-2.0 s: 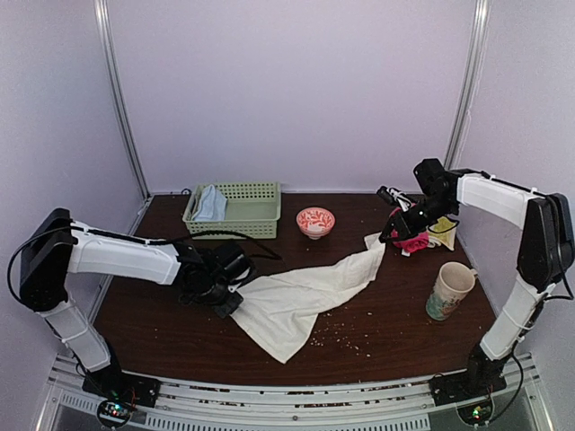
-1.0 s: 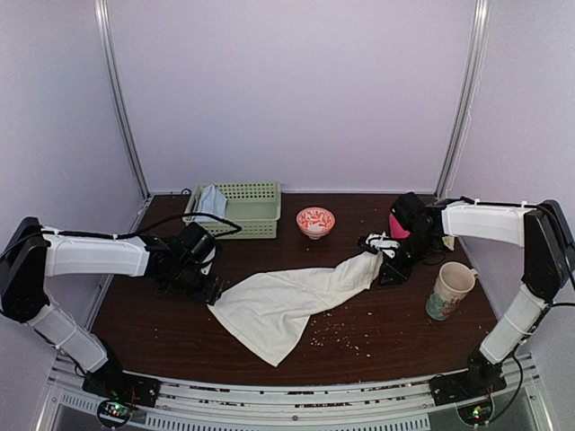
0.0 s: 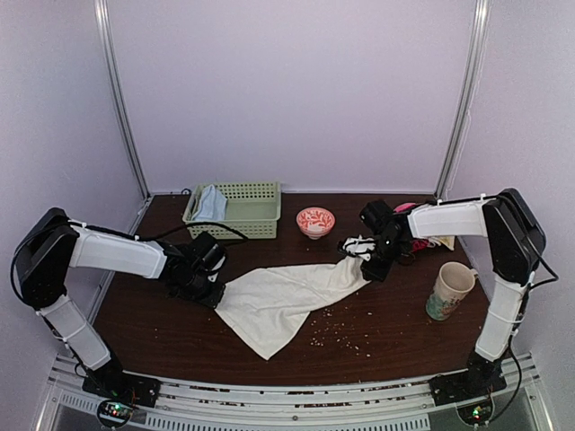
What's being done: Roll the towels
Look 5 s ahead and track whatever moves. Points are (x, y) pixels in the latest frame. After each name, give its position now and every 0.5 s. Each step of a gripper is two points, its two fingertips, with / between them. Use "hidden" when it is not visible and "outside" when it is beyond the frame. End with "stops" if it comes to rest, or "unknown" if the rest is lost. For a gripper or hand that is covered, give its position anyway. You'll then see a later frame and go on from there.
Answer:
white towel: (284, 295) (284, 287) (267, 279) stops
robot's left gripper: (213, 298)/(213, 298) (201, 285)/(202, 285) (189, 251)/(190, 251) (193, 248)/(193, 248) stops
robot's right gripper: (365, 277)/(367, 274) (358, 238)/(358, 238) (369, 226)/(369, 226) (351, 260)/(353, 253) (342, 269)/(346, 257) (339, 261)/(341, 257) (344, 237)/(348, 231) (344, 243)/(353, 238) (339, 256)/(346, 254) (337, 255)/(346, 253) (336, 253)/(337, 253)

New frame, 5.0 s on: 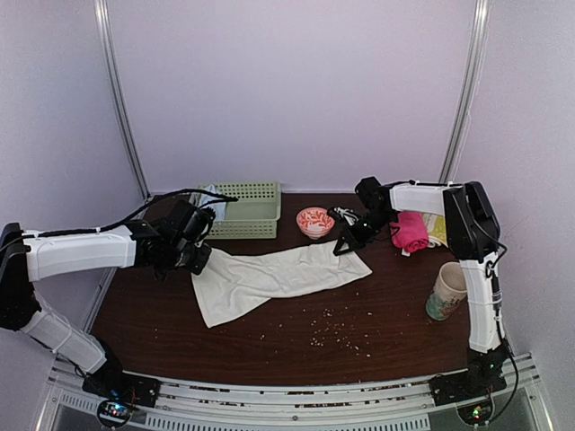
white towel: (265, 277) (268, 226) (284, 270) (298, 285) (299, 278) (299, 277) (291, 293) (284, 300) (281, 302) (283, 302) (286, 305)
robot's left gripper: (195, 250)/(196, 250) (172, 212)/(172, 212) (152, 206)/(152, 207) (197, 231)/(212, 234) (205, 260)/(210, 261) (224, 297)/(225, 297) (211, 325)/(212, 325) (178, 302)/(192, 304) (203, 259)/(203, 259) (206, 250)/(206, 250) (205, 272)/(206, 272)
robot's right gripper: (336, 253)/(337, 252) (368, 203)/(368, 203) (409, 246)/(409, 246) (365, 227)/(370, 227) (381, 254)/(387, 248) (377, 282)/(380, 277) (381, 305)/(383, 301) (377, 305)/(378, 298) (351, 267)/(364, 251) (364, 307)/(365, 306) (371, 315)/(372, 313)

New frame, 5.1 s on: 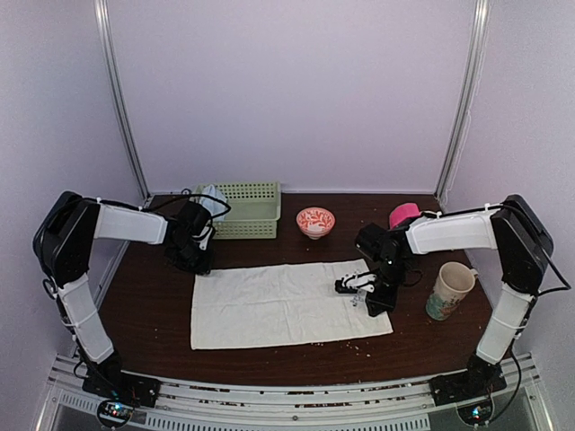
white towel: (287, 305) (287, 304) (287, 304) (287, 304) (287, 303) (287, 302) (288, 301) (290, 290) (291, 281) (290, 281) (291, 294)
robot's left gripper: (207, 270)/(207, 270) (202, 228)/(213, 231) (179, 233)/(196, 234) (186, 243)/(201, 244) (187, 250)/(201, 251) (190, 255)/(205, 255) (196, 269)/(207, 269) (203, 270)/(203, 270) (201, 239)/(201, 239) (200, 247)/(200, 247) (198, 272)/(198, 272)
robot's right gripper: (371, 315)/(371, 313) (360, 249)/(374, 230) (366, 254)/(376, 247) (364, 267)/(371, 264) (357, 263)/(359, 262) (357, 261)/(357, 260) (357, 261)/(357, 260) (358, 260)/(358, 260) (367, 237)/(367, 237) (374, 250)/(374, 250) (377, 274)/(377, 273)

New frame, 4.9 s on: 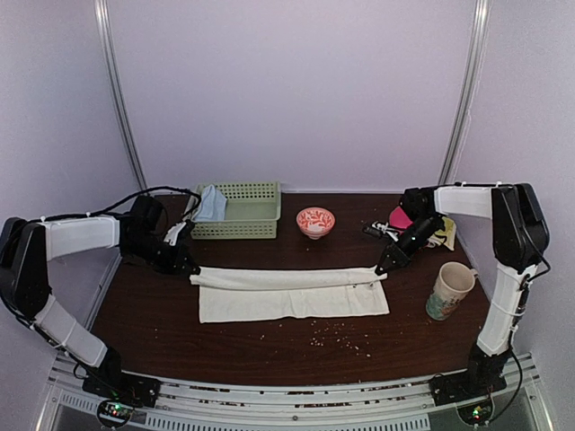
robot's left gripper: (198, 271)/(198, 271) (198, 277)/(199, 277) (197, 267)/(197, 267) (197, 272)/(197, 272) (189, 279)/(198, 278) (202, 272)/(205, 271) (206, 283)/(208, 282) (200, 272)/(205, 272) (231, 267)/(234, 268) (223, 286)/(223, 286) (221, 282)/(221, 282)
robot's right gripper: (377, 272)/(378, 272) (378, 278)/(378, 278) (376, 252)/(377, 252) (380, 271)/(380, 270) (390, 293)/(389, 282) (370, 278)/(374, 274) (371, 288)/(375, 282) (369, 255)/(375, 246) (368, 229)/(381, 219) (370, 275)/(373, 271) (370, 265)/(373, 260)

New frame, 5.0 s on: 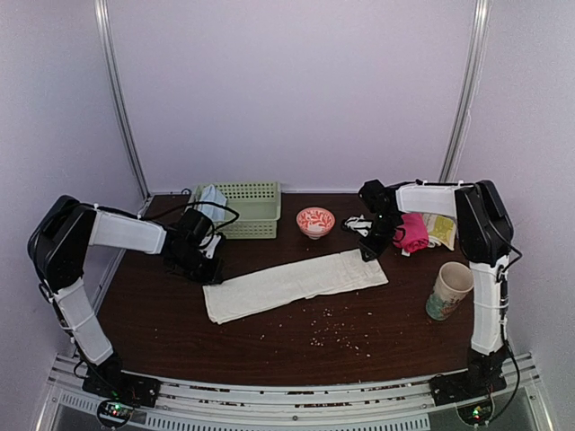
white towel: (294, 283) (293, 282) (292, 282) (293, 282) (301, 278) (307, 273) (291, 278) (280, 282) (277, 283) stops
robot's left gripper: (220, 280)/(220, 280) (217, 258)/(221, 259) (219, 262)/(224, 263) (219, 263)/(224, 265) (219, 263)/(224, 265) (222, 271)/(226, 272) (218, 287)/(221, 288) (219, 297)/(222, 297) (225, 297)/(227, 297) stops
robot's right gripper: (366, 259)/(370, 254) (367, 247)/(375, 240) (371, 260)/(379, 255) (372, 263)/(379, 258) (382, 256)/(382, 256) (372, 235)/(372, 235) (337, 248)/(337, 248) (303, 259)/(303, 259) (279, 260)/(279, 260) (259, 270)/(259, 270) (251, 281)/(251, 281)

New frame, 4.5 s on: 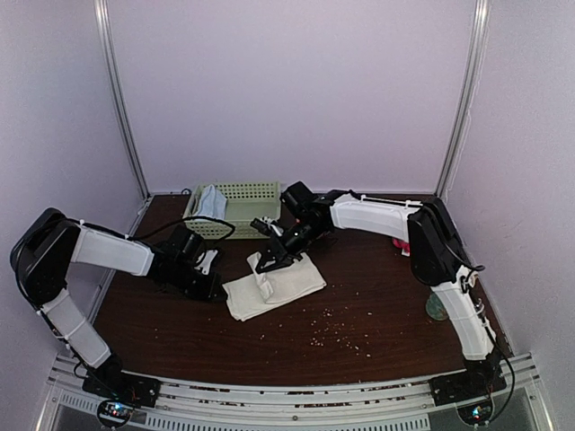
white towel: (274, 286) (274, 287) (273, 287) (273, 287) (272, 287) (271, 290) (264, 305) (265, 316) (269, 312) (273, 303) (273, 303)
robot's left gripper: (225, 297)/(227, 297) (225, 297)/(227, 297) (225, 297)/(227, 297) (219, 271)/(220, 271) (237, 279)/(238, 279) (230, 288)/(230, 288) (238, 265)/(239, 265) (244, 263)/(244, 263) (268, 275)/(269, 275) (266, 259)/(268, 259) (267, 328)/(267, 328)
robot's right gripper: (259, 272)/(259, 272) (250, 282)/(250, 282) (244, 286)/(248, 287) (264, 261)/(267, 259) (307, 211)/(307, 211) (302, 266)/(302, 266) (300, 331)/(300, 331) (316, 294)/(317, 291) (344, 266)/(345, 263) (344, 264)/(345, 260) (320, 269)/(322, 267)

